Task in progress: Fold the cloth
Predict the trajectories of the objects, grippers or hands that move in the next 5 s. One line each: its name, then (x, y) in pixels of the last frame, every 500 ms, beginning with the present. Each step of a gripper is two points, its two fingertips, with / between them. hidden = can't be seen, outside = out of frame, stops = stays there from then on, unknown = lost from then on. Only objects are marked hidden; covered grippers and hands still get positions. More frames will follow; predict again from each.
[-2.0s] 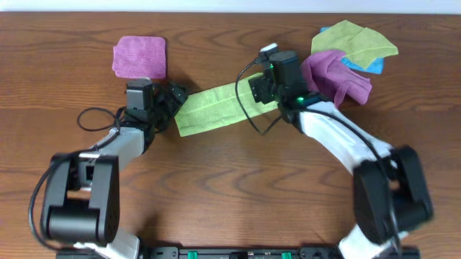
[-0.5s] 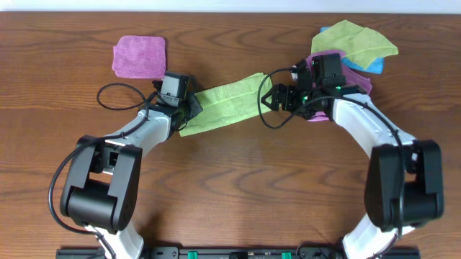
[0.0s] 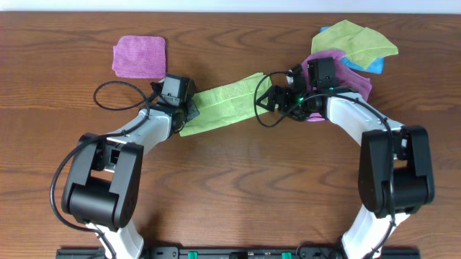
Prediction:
light green cloth: (225, 105) (225, 105) (225, 105) (225, 102) (219, 107) (208, 109) (201, 109) (197, 111) (195, 111) stops
robot's left gripper: (186, 110)/(186, 110) (185, 111)/(186, 110) (185, 111)/(186, 110) (185, 112)/(186, 111) (185, 113)/(186, 112) (183, 111)/(184, 110) (178, 105)/(179, 104) (154, 94)/(155, 94) (147, 91)/(147, 91) stops
robot's right gripper: (257, 102)/(277, 110) (260, 103)/(281, 111) (253, 97)/(270, 104) (262, 100)/(262, 100) (246, 100)/(246, 100) (227, 110)/(227, 110) (211, 109)/(211, 109) (205, 113)/(205, 113) (199, 116)/(199, 116) (194, 122)/(194, 122) (191, 122)/(191, 122)

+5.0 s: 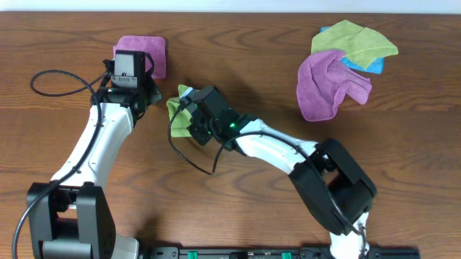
light green cloth: (194, 113) (192, 114) (194, 114) (194, 114) (194, 114) (194, 113) (195, 111) (196, 102) (185, 79) (163, 45) (154, 22)
robot's left gripper: (143, 91)/(143, 91) (143, 90)/(143, 90) (120, 105)/(145, 86) (146, 129)/(163, 104) (166, 146)/(175, 121) (177, 142)/(185, 120) (187, 128)/(191, 117) (191, 120)/(192, 119) (179, 73)/(179, 72) (160, 34)/(160, 34) (147, 19)/(148, 19)
robot's right gripper: (191, 122)/(191, 122) (177, 134)/(189, 120) (192, 120)/(219, 97) (284, 112)/(322, 97) (306, 140)/(346, 130) (302, 141)/(341, 130) (299, 144)/(336, 132) (297, 150)/(333, 138) (296, 151)/(332, 140) (296, 151)/(331, 140) (293, 146)/(328, 136)

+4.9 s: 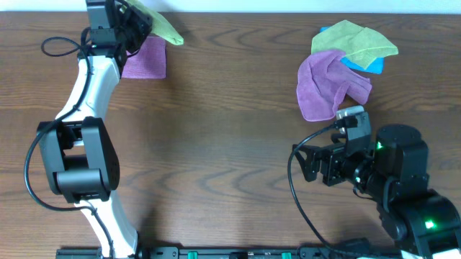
light green cloth: (154, 20) (152, 29) (150, 38) (149, 44) stops
robot's left gripper: (149, 18)/(149, 18) (149, 26)/(149, 25) (143, 37)/(145, 35) (127, 50)/(145, 31) (102, 59)/(121, 40) (83, 50)/(109, 27) (88, 50)/(113, 27) (61, 94)/(102, 79) (104, 161)/(142, 158) (118, 179)/(154, 180) (116, 187)/(153, 187)
robot's right gripper: (294, 147)/(329, 137) (291, 143)/(326, 134) (291, 143)/(326, 133) (291, 141)/(326, 132) (293, 134)/(329, 125) (303, 128)/(342, 122) stops

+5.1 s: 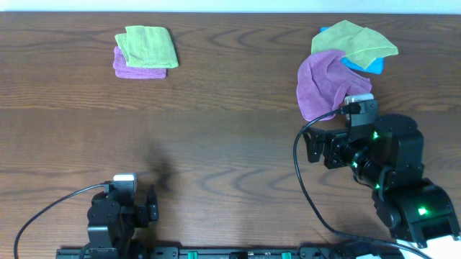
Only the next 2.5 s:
robot's right gripper: (304, 129)/(343, 123) (318, 141)/(360, 137) (324, 169)/(363, 169) (320, 177)/(357, 176) stops

